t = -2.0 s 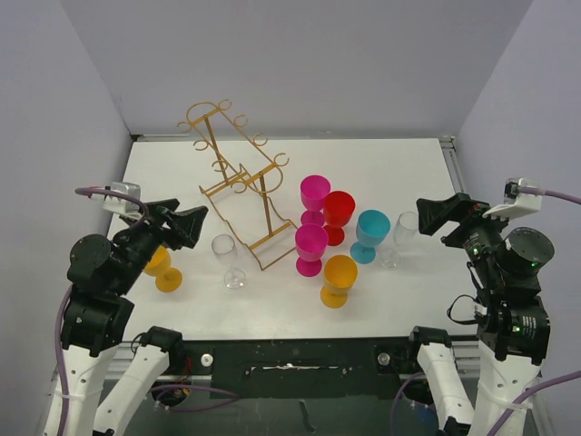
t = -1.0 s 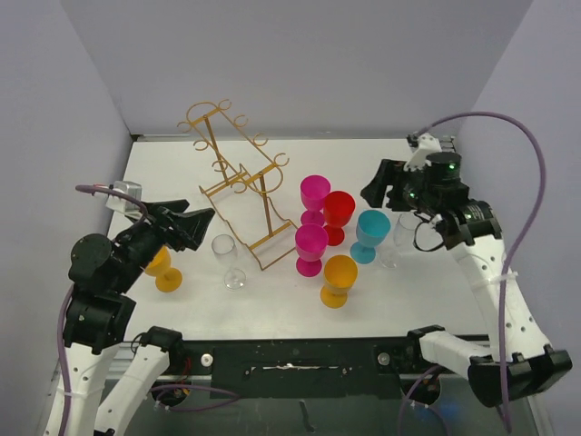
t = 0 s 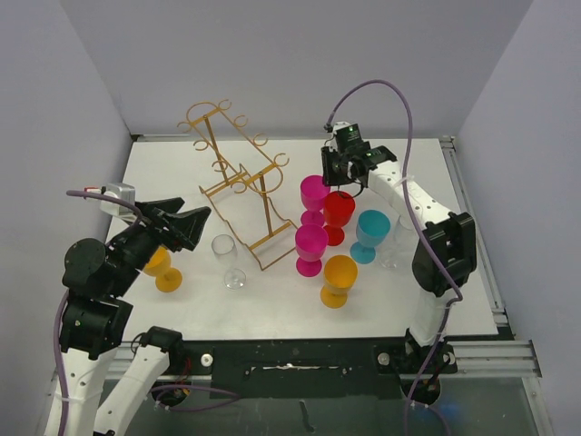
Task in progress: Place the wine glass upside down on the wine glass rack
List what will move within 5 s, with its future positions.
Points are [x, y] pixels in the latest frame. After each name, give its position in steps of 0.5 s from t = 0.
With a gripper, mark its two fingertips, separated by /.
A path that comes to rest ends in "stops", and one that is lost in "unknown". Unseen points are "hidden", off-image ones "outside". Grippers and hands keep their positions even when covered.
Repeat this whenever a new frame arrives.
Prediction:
magenta plastic wine glass: [314, 199] [320, 175] [325, 152] [318, 130] [285, 121] [254, 127] [238, 132] [232, 134] [230, 136] [226, 136] [202, 126]
robot's left gripper: [185, 197]/[208, 204] [183, 194]/[206, 201] [191, 185]/[210, 187] [221, 162]/[229, 162] [234, 146]/[230, 142] [225, 132]/[218, 125] [215, 123]/[210, 117] [212, 120]/[210, 118] [211, 120]/[209, 118] [207, 118]/[207, 118] [188, 106]/[188, 106]
robot's right gripper: [325, 181]/[329, 181] [330, 174]/[330, 174] [344, 143]/[344, 143] [351, 128]/[351, 128] [323, 115]/[323, 115] [286, 128]/[286, 128] [275, 127]/[275, 127] [271, 130]/[271, 130] [269, 134]/[269, 134] [267, 140]/[267, 140] [276, 160]/[290, 152]

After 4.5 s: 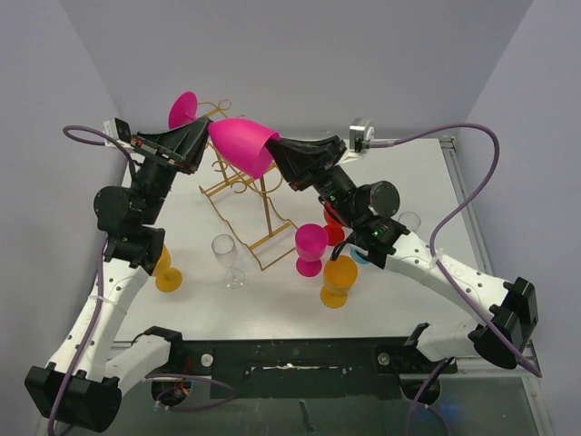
magenta plastic wine glass: [228, 137] [204, 127] [178, 130] [159, 154] [168, 159] [175, 157] [178, 156] [180, 154] [183, 151] [190, 150] [192, 151]
robot's left gripper: [208, 118]/[208, 118] [191, 108]/[191, 108] [159, 92]/[159, 92] [150, 133]/[150, 133] [167, 142]/[167, 142] [173, 140]/[173, 140] [180, 140]/[180, 140] [181, 138]/[182, 138] [183, 135]/[184, 135] [185, 133]/[189, 136] [172, 140]/[187, 145]
robot's right gripper: [267, 140]/[267, 140] [272, 158]/[285, 150] [302, 170]/[319, 162] [313, 177]/[331, 170] [316, 180]/[333, 173] [321, 178]/[339, 171] stops

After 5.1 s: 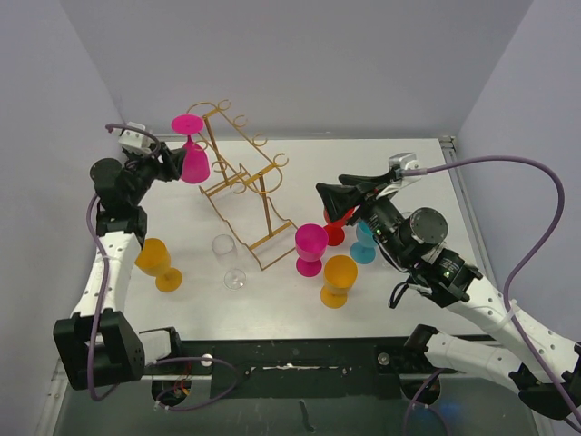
red plastic wine glass: [338, 216] [338, 216] [338, 216] [338, 216] [337, 215] [338, 193] [338, 151] [292, 114] [251, 115] [233, 116] [221, 122]
robot's left gripper: [166, 143]/[183, 147] [165, 179]/[183, 182] [193, 199]/[209, 208] [202, 210]/[219, 221] [196, 204]/[214, 215] [201, 187]/[219, 198] [215, 163]/[230, 171] [216, 136]/[223, 137] [208, 132]/[207, 129] [213, 122]/[207, 118] [199, 113]/[197, 112]
robot's right gripper: [321, 182]/[338, 175] [318, 190]/[338, 188] [332, 196]/[351, 197] [324, 208]/[336, 208] [327, 203]/[327, 203] [331, 187]/[331, 187] [348, 146]/[348, 146] [305, 124]/[305, 124] [272, 126]/[272, 126] [262, 131]/[262, 131] [249, 146]/[249, 146]

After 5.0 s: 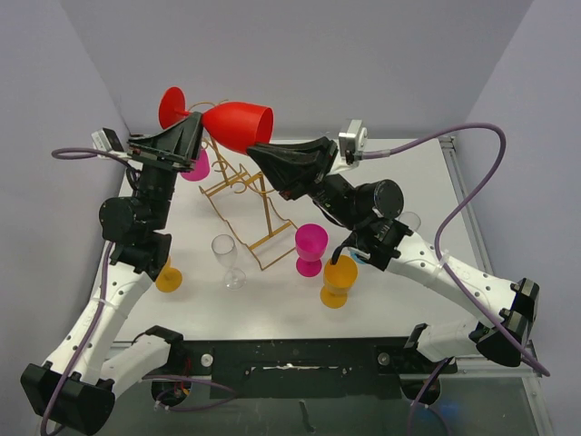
red plastic wine glass: [221, 122] [215, 122] [213, 125] [214, 128] [206, 134] [169, 144] [167, 174] [179, 178] [190, 173] [194, 169] [197, 168]
robot's left gripper: [199, 113]/[197, 112] [189, 108]/[187, 108] [189, 109]/[186, 109] [188, 109]/[187, 109] [182, 97]/[183, 97] [149, 116]/[152, 116] [152, 158]/[155, 158] [173, 154]/[176, 155] [187, 158]/[189, 159] [190, 151]/[193, 152] [195, 152]/[197, 153]
robot's right gripper: [249, 146]/[249, 146] [244, 156]/[244, 156] [242, 160]/[242, 160] [242, 161]/[242, 161] [256, 167]/[266, 155] [289, 180]/[302, 169] [314, 187]/[328, 177] [324, 193]/[338, 183] stops

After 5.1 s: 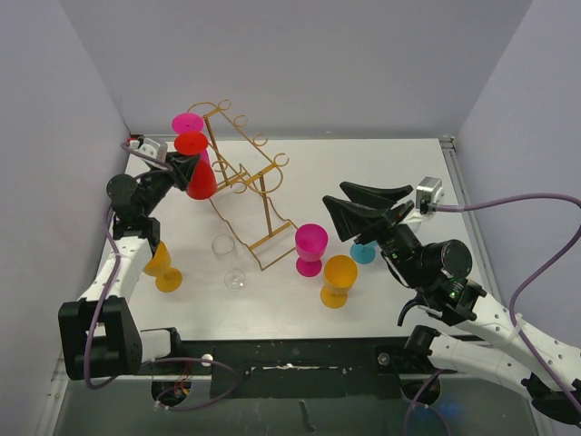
magenta plastic wine glass: [310, 248] [310, 248] [310, 248] [310, 248] [310, 248] [310, 248] [310, 248] [310, 248] [313, 246] [316, 234] [341, 198]
robot's left gripper: [195, 151]/[197, 152] [199, 153]/[201, 154] [202, 152]/[204, 153] [199, 150]/[207, 155] [189, 154]/[201, 159] [182, 186]/[197, 189] [170, 181]/[189, 184] [163, 181]/[184, 184] [167, 180]/[188, 184] [174, 177]/[196, 183] [183, 172]/[204, 180]
robot's right gripper: [327, 193]/[340, 183] [327, 193]/[340, 183] [324, 193]/[337, 183] [324, 193]/[337, 183] [323, 194]/[336, 184] [304, 195]/[322, 188] [295, 212]/[315, 209] [288, 239]/[303, 236] [298, 242]/[300, 242] [305, 229]/[305, 229] [331, 193]/[331, 193]

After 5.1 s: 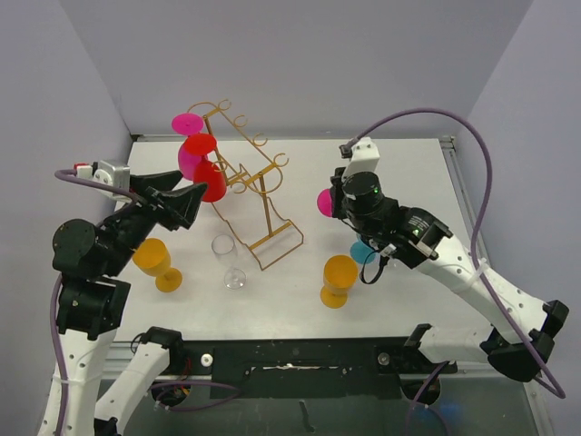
magenta plastic wine glass: [344, 193] [350, 135] [284, 108] [233, 112] [213, 125] [200, 134] [197, 137] [195, 142] [201, 145] [194, 158] [186, 173]
robot's left gripper: [185, 170]/[205, 179] [204, 152]/[217, 163] [209, 139]/[209, 139] [201, 136]/[194, 131] [188, 133]/[179, 129] [179, 130]/[175, 128] [175, 128]/[174, 127] [174, 127]/[173, 126] [175, 126]/[174, 126] [176, 124]/[176, 124] [177, 149]/[177, 149]
robot's right gripper: [333, 190]/[333, 190] [351, 140]/[351, 140] [297, 119]/[297, 119] [250, 126]/[250, 126] [225, 145]/[225, 145] [216, 155]/[216, 155] [215, 161]/[215, 161] [216, 165]/[216, 165] [218, 175]/[225, 166] [266, 182]/[283, 168] [295, 191]/[313, 179]

